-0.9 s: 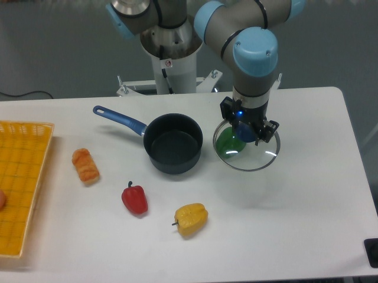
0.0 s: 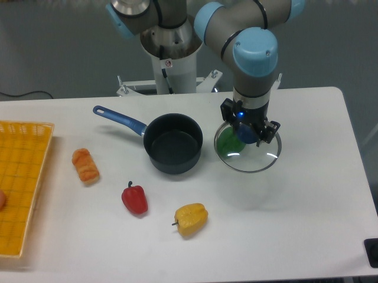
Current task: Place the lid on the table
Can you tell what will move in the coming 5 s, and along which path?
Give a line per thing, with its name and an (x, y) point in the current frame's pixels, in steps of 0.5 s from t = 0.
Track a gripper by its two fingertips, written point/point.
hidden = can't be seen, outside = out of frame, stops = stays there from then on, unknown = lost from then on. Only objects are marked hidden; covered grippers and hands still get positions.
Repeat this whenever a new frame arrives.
glass lid with blue knob: (247, 146) (252, 152) (258, 163) (255, 173) (255, 179) (253, 187) (250, 192) (249, 192) (247, 192) stops
gripper: (256, 142)/(238, 133) (260, 148)/(242, 139) (266, 159)/(248, 151) (265, 169)/(247, 162) (264, 175)/(247, 169) (263, 184)/(245, 177) (260, 188)/(242, 181) (258, 189)/(241, 181) stops

